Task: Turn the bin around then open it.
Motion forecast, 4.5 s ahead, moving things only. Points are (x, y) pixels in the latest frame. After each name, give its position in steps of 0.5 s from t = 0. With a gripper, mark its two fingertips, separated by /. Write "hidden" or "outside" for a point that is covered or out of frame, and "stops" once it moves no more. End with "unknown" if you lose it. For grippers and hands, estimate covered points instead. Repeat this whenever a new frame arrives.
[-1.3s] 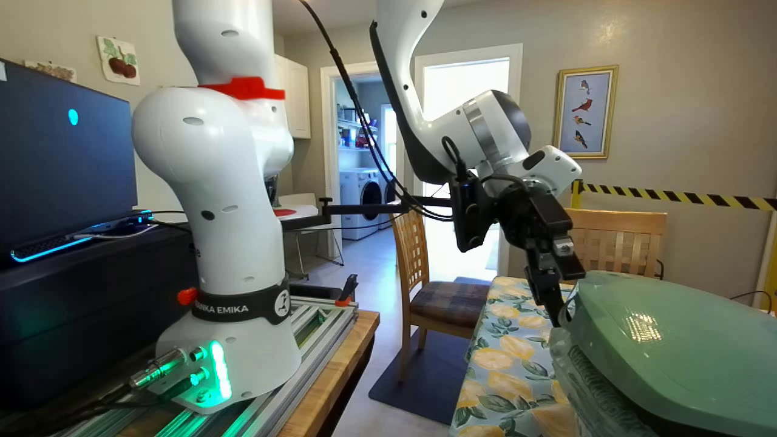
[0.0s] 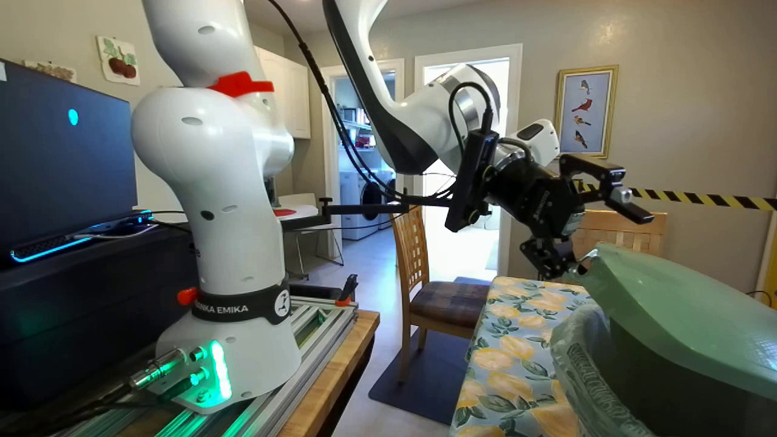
green bin lid: (687, 320) (707, 275) (725, 241) (741, 224) (756, 211) (769, 203) (768, 201) (763, 200) stops
gripper: (646, 222)/(602, 285) (685, 160)/(634, 244) (745, 101)/(679, 213) outside/(751, 176) outside outside outside outside outside/(746, 200) (769, 104)/(707, 186)

